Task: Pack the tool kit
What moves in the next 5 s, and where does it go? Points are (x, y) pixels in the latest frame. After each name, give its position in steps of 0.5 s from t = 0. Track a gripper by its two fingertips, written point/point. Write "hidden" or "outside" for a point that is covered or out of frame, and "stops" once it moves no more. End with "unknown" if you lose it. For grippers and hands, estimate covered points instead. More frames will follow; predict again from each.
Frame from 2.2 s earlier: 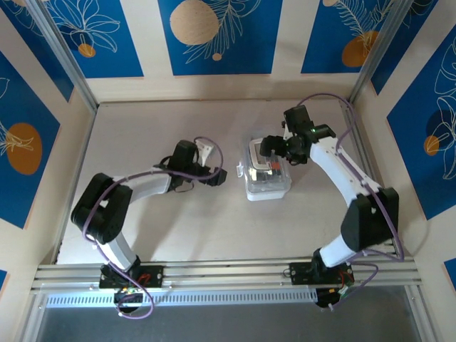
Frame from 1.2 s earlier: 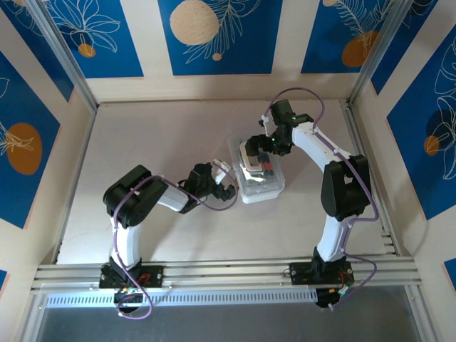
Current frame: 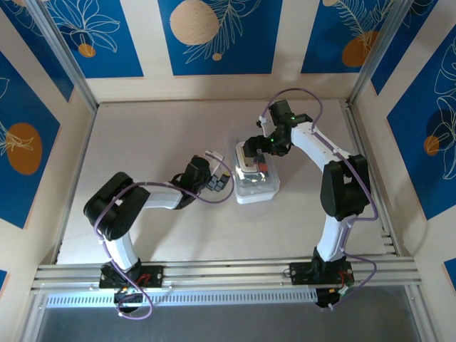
robot's left gripper: (204, 160)/(224, 173) (201, 158)/(222, 170) (205, 155)/(225, 164) (207, 160)/(225, 167) (209, 160)/(225, 163) (212, 158)/(228, 161) (205, 174)/(220, 180) (209, 173)/(224, 185) (216, 169)/(231, 182) (216, 168)/(232, 181) (208, 168)/(226, 180)

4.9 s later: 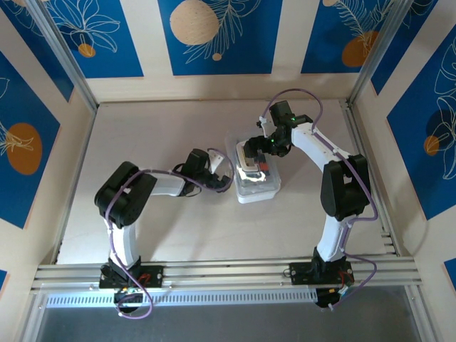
robot's left gripper: (211, 168)/(228, 179) (203, 169)/(222, 180) (200, 166)/(219, 177) (199, 163)/(219, 175) (200, 160)/(220, 172) (202, 158)/(222, 169) (204, 160)/(223, 170) (204, 158)/(222, 164) (217, 166)/(228, 166) (219, 171)/(226, 171) (221, 170)/(224, 170)

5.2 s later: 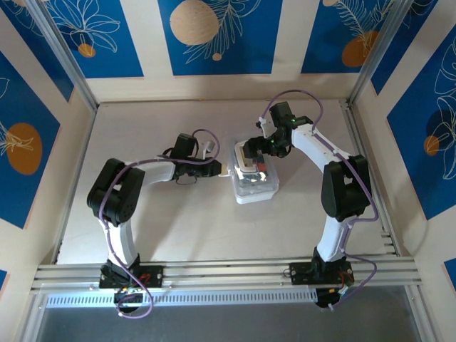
robot's left gripper: (221, 171)/(223, 171) (220, 171)/(222, 171) (219, 171)/(221, 170) (218, 168)/(222, 168) (220, 167)/(223, 167) (225, 161)/(229, 160) (225, 160)/(230, 160) (209, 174)/(216, 172) (211, 175)/(214, 174) (215, 179)/(218, 178) (219, 174)/(222, 173)

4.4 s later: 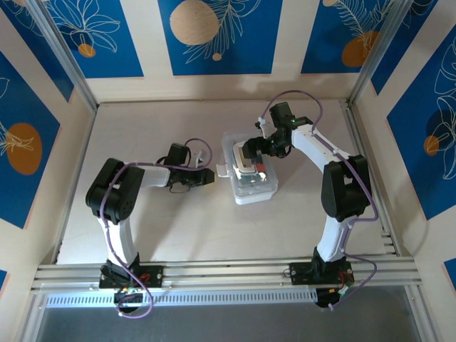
robot's left gripper: (213, 181)/(217, 180) (218, 174)/(222, 174) (220, 172)/(223, 171) (220, 171)/(224, 170) (221, 169)/(224, 169) (221, 172)/(224, 171) (221, 178)/(225, 178) (223, 180)/(227, 179) (223, 175)/(227, 172) (224, 175)/(228, 172) (222, 168)/(227, 166)

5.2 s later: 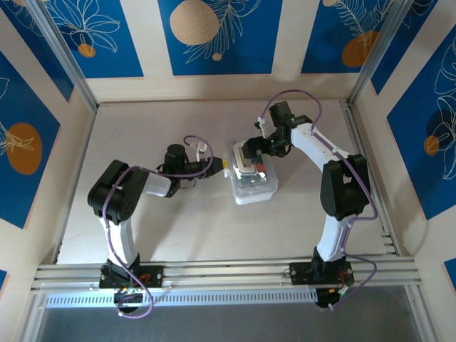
robot's left gripper: (223, 167)/(227, 164) (218, 170)/(226, 168) (215, 174)/(223, 172) (219, 168)/(223, 167) (219, 168)/(223, 168) (217, 169)/(221, 169) (215, 169)/(219, 168) (219, 168)/(225, 166) (222, 166)/(228, 165) stops

